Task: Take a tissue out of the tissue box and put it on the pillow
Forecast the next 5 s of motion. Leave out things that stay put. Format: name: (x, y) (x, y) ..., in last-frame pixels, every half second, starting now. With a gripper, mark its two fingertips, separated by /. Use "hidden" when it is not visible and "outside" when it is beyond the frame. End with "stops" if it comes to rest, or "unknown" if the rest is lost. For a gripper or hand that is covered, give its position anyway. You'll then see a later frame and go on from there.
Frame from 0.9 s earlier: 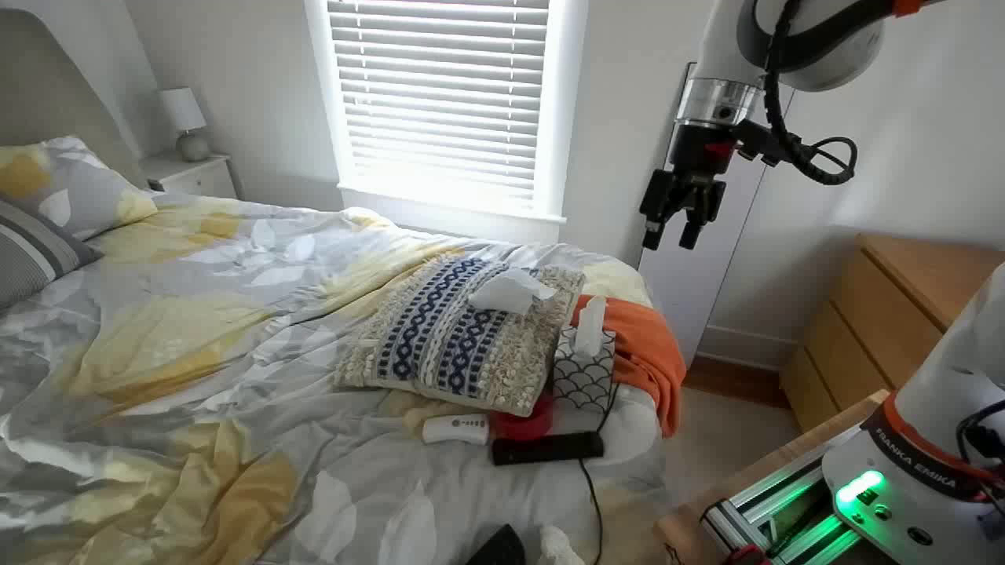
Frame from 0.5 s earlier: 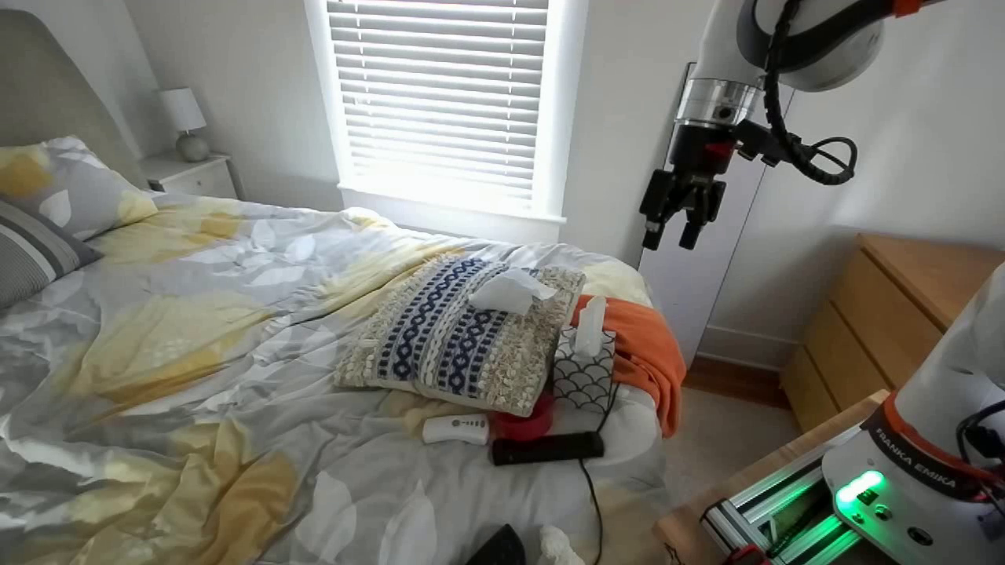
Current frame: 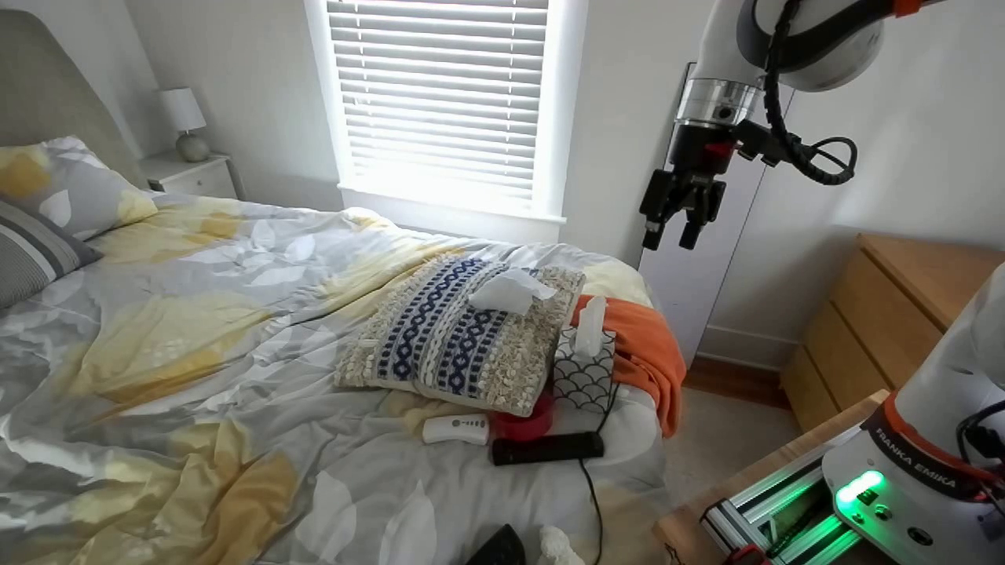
white tissue: (590, 328) (590, 328) (590, 328) (590, 328) (590, 328) (590, 328) (590, 328) (590, 328) (587, 317) (593, 269) (554, 242)
gripper: (685, 248)/(651, 250) (685, 248)/(651, 250) (682, 250)/(649, 252) (645, 265)/(608, 265) (644, 289)/(606, 294) (636, 303)/(598, 309) (625, 299)/(592, 305) (610, 302)/(595, 304) (598, 287)/(597, 287) (604, 216)/(604, 216) (555, 169)/(555, 169)

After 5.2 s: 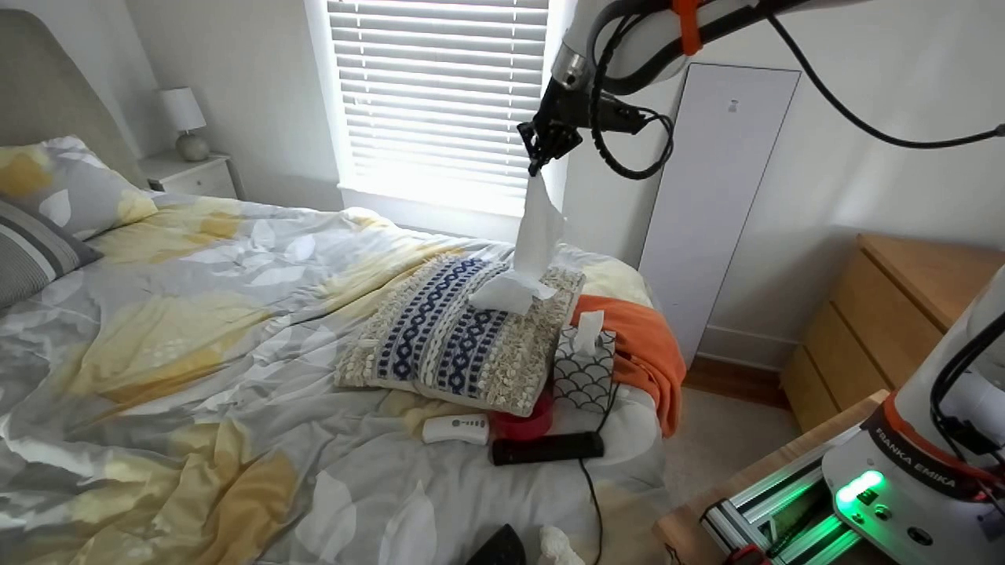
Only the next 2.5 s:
white tissue: (537, 232) (511, 262) (514, 284) (505, 295) (494, 303) (488, 308)
gripper: (534, 173)/(534, 173) (510, 220)/(509, 220) (508, 271)/(508, 271) (511, 299)/(502, 301) (543, 250)/(513, 255) (577, 211)/(542, 217)

